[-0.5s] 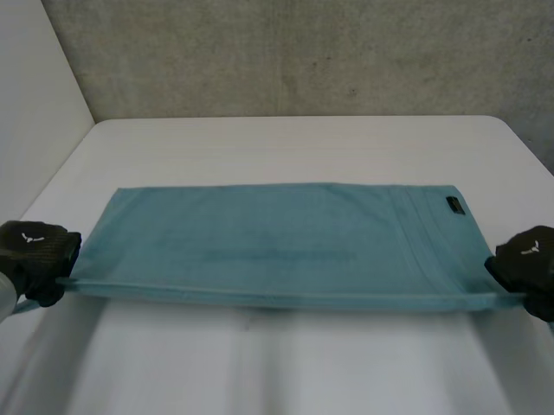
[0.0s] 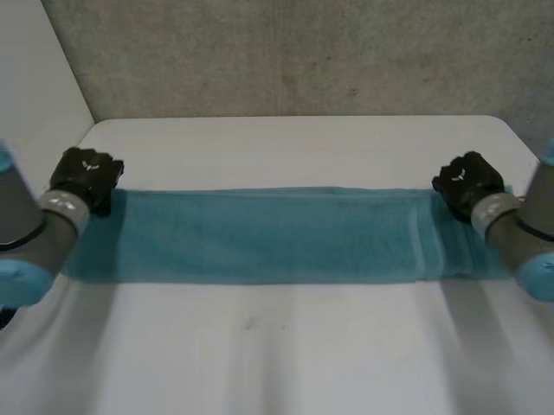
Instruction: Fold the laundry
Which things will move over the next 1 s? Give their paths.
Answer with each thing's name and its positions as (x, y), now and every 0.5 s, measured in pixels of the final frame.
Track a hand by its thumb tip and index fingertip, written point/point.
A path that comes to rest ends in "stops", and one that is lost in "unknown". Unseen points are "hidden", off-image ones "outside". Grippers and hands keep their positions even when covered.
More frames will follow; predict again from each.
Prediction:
teal towel: (286, 236) (293, 224) (293, 224)
left hand: (104, 209)/(117, 180) (132, 199)/(145, 134) (140, 220)/(145, 139)
right hand: (458, 214)/(437, 188) (444, 182)/(431, 121) (479, 252)/(462, 202)

